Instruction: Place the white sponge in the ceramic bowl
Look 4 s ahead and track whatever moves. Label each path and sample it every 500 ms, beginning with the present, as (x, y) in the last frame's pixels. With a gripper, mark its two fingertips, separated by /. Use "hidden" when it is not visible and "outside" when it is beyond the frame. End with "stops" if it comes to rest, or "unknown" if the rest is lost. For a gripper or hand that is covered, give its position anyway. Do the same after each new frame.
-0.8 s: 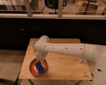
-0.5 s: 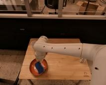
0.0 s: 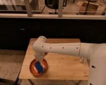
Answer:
robot's right gripper: (38, 63)/(38, 62) (38, 63)/(37, 62) (38, 63)/(37, 63) (37, 63)/(37, 62) (38, 63)/(36, 62) (39, 63)/(35, 62) (39, 63)/(34, 62) (38, 63)/(36, 62) (40, 63)/(33, 61)

